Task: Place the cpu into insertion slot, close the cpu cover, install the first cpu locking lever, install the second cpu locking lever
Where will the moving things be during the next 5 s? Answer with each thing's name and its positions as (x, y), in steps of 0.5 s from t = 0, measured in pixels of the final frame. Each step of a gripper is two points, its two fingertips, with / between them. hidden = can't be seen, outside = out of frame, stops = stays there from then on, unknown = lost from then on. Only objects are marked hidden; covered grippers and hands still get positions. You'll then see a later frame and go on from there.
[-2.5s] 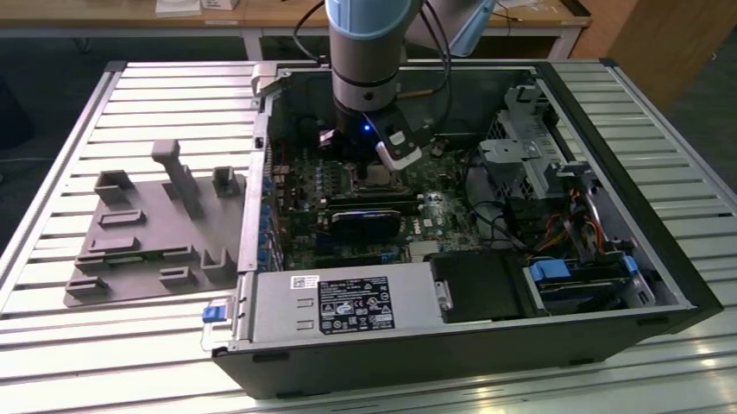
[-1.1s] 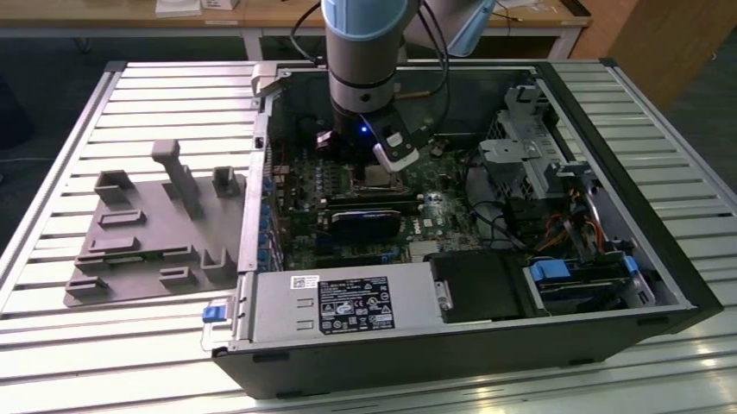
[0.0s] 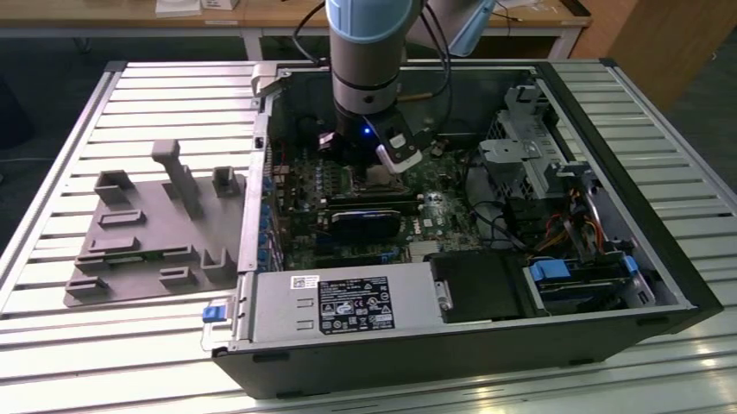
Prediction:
gripper: (362, 180)/(362, 180) (362, 179)/(362, 179) (363, 176)/(363, 176) (367, 177)/(367, 177) (377, 177)/(376, 177) (377, 174)/(377, 174) (378, 171)/(377, 171) (378, 171)/(377, 171) (378, 171)/(377, 171) (377, 171)/(377, 171) (371, 171)/(371, 171)

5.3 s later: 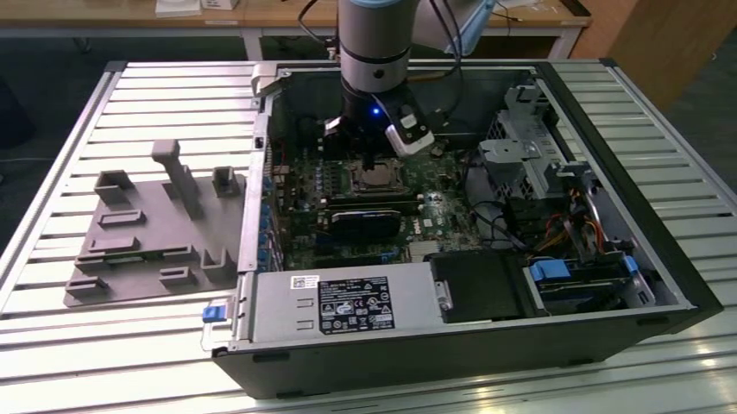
gripper: (369, 171)/(368, 171) (363, 172)/(363, 172) (356, 172)/(356, 172) (347, 172)/(347, 172) (340, 172)/(340, 172) (339, 170)/(339, 170) (339, 167)/(339, 167) (339, 162)/(339, 162) (338, 158)/(338, 158) (337, 153)/(337, 153) (336, 150)/(336, 150)

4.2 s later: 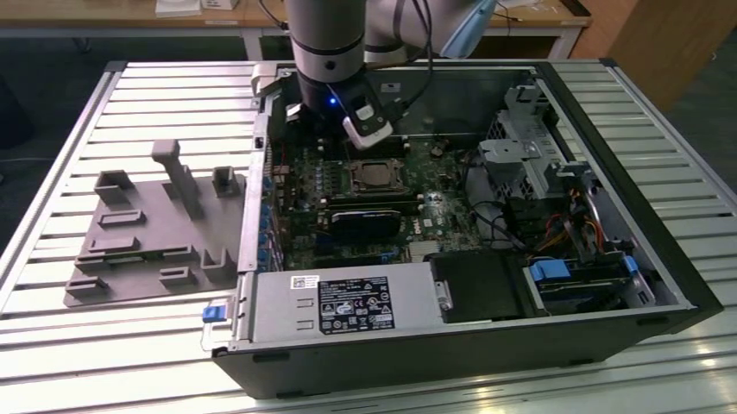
second metal CPU locking lever: (343, 148) (343, 148) (344, 148) (344, 148) (344, 147) (346, 146) (349, 145) (355, 145) (366, 150) stops
gripper: (338, 156)/(338, 156) (337, 152)/(337, 152) (336, 148)/(336, 148) (335, 146)/(335, 146) (335, 142)/(334, 142) (336, 141)/(336, 141) (342, 141)/(342, 141) (351, 141)/(351, 141) (358, 141)/(358, 141) stops

